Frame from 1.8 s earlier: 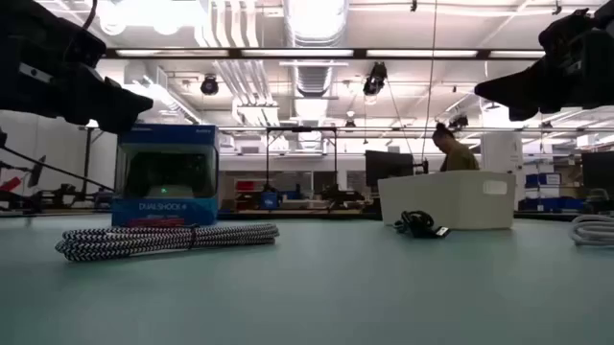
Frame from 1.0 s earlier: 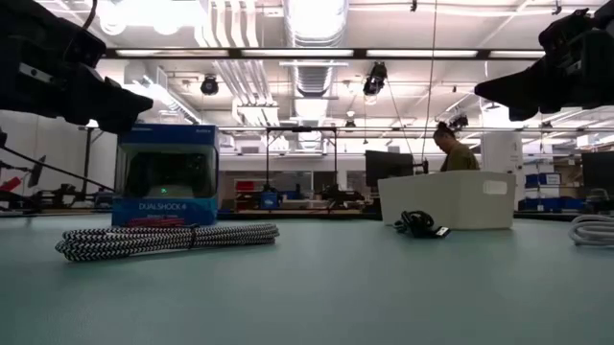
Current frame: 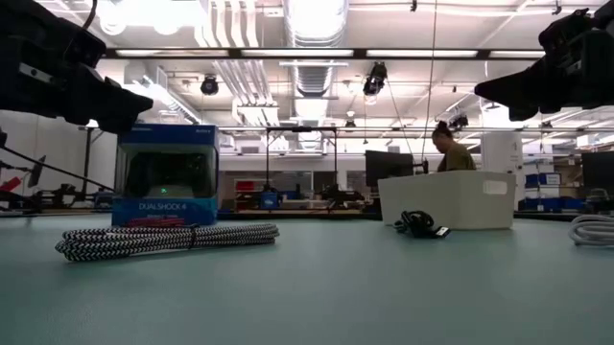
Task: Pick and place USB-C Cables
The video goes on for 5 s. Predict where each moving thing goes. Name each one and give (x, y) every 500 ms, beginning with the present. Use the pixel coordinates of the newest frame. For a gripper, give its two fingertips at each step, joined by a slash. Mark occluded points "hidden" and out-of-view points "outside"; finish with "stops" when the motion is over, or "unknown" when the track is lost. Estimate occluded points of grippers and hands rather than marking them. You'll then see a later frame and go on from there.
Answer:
robot's left gripper: (148, 117)/(148, 117) (148, 117)/(148, 117) (148, 117)/(148, 117) (148, 117)/(148, 117) (152, 104)/(152, 104) (149, 5)/(149, 5) outside outside outside (297, 20)/(297, 20) (210, 120)/(210, 120)
robot's right gripper: (479, 104)/(478, 104) (479, 104)/(478, 104) (479, 104)/(478, 104) (479, 104)/(478, 104) (479, 100)/(478, 101) (476, 42)/(475, 43) (472, 5)/(471, 7) (471, 11)/(470, 13) stops

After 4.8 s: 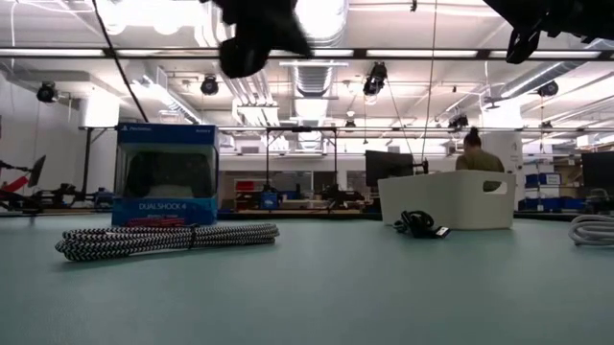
black and white braided cable: (167, 241) (167, 241) (167, 241) (167, 241) (167, 241) (167, 241) (167, 241) (164, 240) (165, 235) (213, 131) (275, 75)
robot's left gripper: (306, 59)/(306, 59) (138, 155)/(138, 155) (137, 173)/(137, 173) (192, 130)/(192, 130) (188, 158)/(192, 147) (196, 172)/(195, 167) (209, 200)/(209, 198) (200, 238)/(200, 240) (197, 235)/(197, 235) (236, 135)/(236, 135) (310, 29)/(310, 28)
robot's right gripper: (472, 12)/(471, 13) (471, 16)/(470, 17) (471, 16)/(470, 18) (471, 20)/(470, 21) (470, 18)/(470, 19) (470, 21)/(469, 22) (470, 21)/(469, 22) (469, 23)/(468, 25) (469, 23)/(468, 24) (470, 22)/(469, 24) outside

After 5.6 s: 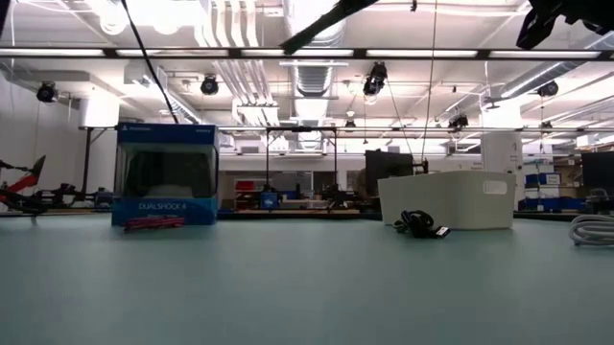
black and white braided cable: (350, 8) (367, 7) (384, 6) (384, 6) (380, 6) (380, 6) (393, 9) (411, 16) (411, 22) (415, 31) (421, 30)
robot's left gripper: (360, 5)/(360, 5) outside outside outside outside outside outside outside (410, 5)/(411, 4) (416, 25)/(417, 24) (426, 13)/(427, 12)
robot's right gripper: outside outside outside outside outside outside outside outside outside (492, 12)/(491, 14) (466, 28)/(458, 40)

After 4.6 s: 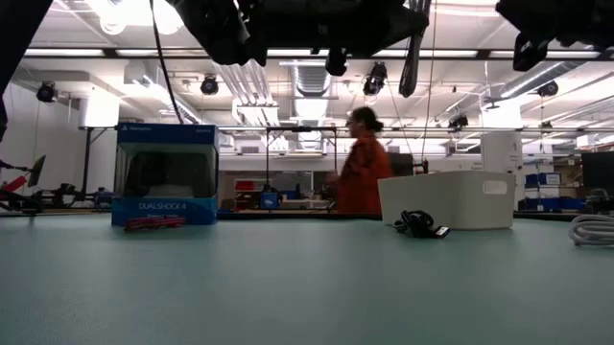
black and white braided cable: (416, 33) (422, 29) (422, 29) (423, 35) (424, 38) (424, 40) (415, 45) (415, 71) (423, 105) (434, 139) (434, 149)
robot's left gripper: (418, 23)/(419, 22) (426, 13)/(426, 12) (425, 14)/(426, 13) (427, 24)/(427, 23) (427, 24)/(427, 23) (424, 27)/(430, 19) (387, 57)/(398, 45) (324, 19)/(328, 6) (294, 2)/outside (293, 4)/outside (292, 10)/outside
robot's right gripper: (488, 22)/(487, 24) (459, 23)/(449, 39) (440, 17)/(427, 37) outside/(419, 16) outside/(410, 10) (415, 2)/(414, 4) (400, 23)/(400, 25) (389, 49)/(390, 49) (397, 116)/(397, 117) (413, 153)/(414, 153) (415, 167)/(416, 167)

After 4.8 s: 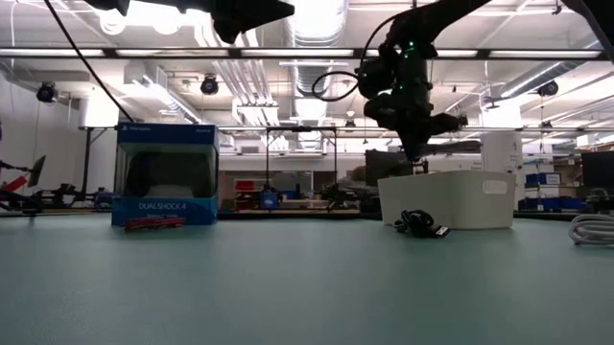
robot's left gripper: (292, 9)/outside (292, 11)/outside (292, 11)/outside (292, 11)/outside (292, 11)/outside (292, 12)/outside (285, 40)/(289, 27) (275, 66)/(282, 53) (274, 74)/(281, 60) (229, 136)/(241, 127) (151, 201)/(167, 207)
robot's right gripper: (413, 161)/(414, 162) (416, 175)/(417, 175) (413, 186)/(414, 186) (412, 195)/(413, 195) (407, 200)/(413, 199) (405, 171)/(415, 172) (385, 113)/(391, 117) (357, 77)/(359, 85) (382, 106)/(381, 114) (385, 118)/(385, 123) (385, 117)/(385, 122)

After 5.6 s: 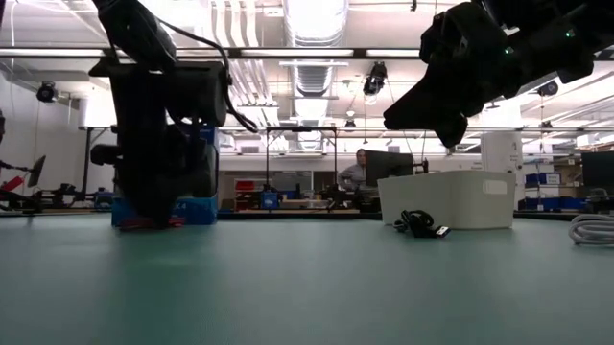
red cable: (153, 223) (173, 199) (254, 95) (299, 26) (316, 15) (331, 22) (330, 23) (331, 24) (332, 27) (361, 46) (397, 72)
robot's left gripper: (150, 220)/(159, 225) (170, 205)/(171, 205) (282, 78)/(282, 77) (314, 21)/(314, 19) (326, 0)/outside (339, 12)/(340, 11) (338, 17)/(338, 15) (338, 18)/(338, 16) (335, 28)/(339, 16) (313, 60)/(318, 47) (291, 47)/(299, 39)
robot's right gripper: (385, 118)/(385, 122) (386, 119)/(385, 123) (374, 89)/(374, 94) (365, 22)/(363, 42) outside/(364, 11) outside/(337, 4) outside outside outside (344, 2)/(344, 2) (381, 67)/(381, 67)

